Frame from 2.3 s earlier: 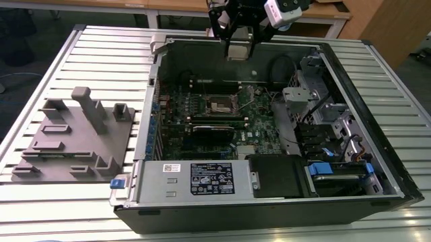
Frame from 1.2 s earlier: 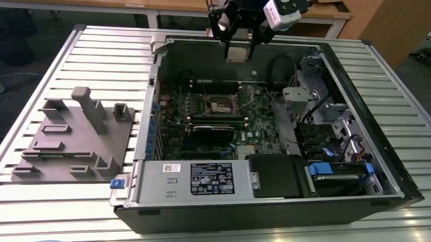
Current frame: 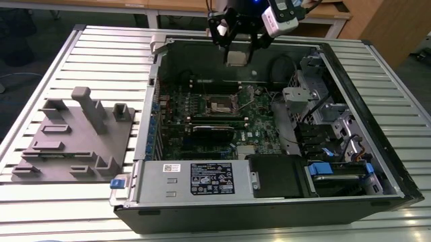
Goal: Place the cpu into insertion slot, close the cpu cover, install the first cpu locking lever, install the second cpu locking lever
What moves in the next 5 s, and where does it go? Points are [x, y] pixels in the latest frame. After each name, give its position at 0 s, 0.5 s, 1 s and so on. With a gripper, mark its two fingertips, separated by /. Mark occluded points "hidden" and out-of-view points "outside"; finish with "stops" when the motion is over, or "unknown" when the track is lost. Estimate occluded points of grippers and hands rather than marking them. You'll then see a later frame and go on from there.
silver square CPU: [236, 58] [236, 61] [236, 63] [235, 64] [235, 65] stops
gripper: [246, 62]/[226, 60] [245, 64]/[226, 63] [245, 66]/[225, 65] [245, 68]/[225, 67] stops

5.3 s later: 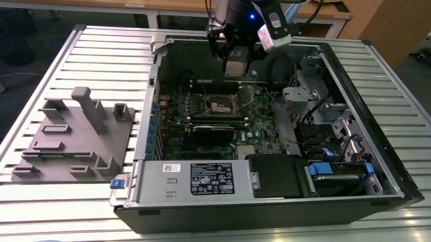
silver square CPU: [234, 69] [233, 70] [232, 71] [231, 73] [229, 76] [228, 78] [227, 80] [227, 82] [227, 84] stops
gripper: [244, 72]/[224, 70] [243, 73]/[224, 72] [242, 74]/[223, 73] [239, 76]/[220, 74] [237, 78]/[219, 77] [236, 80]/[218, 79] [236, 82]/[217, 81] [235, 84]/[217, 84] [235, 86]/[217, 85] [235, 88]/[217, 87] [235, 90]/[217, 89]

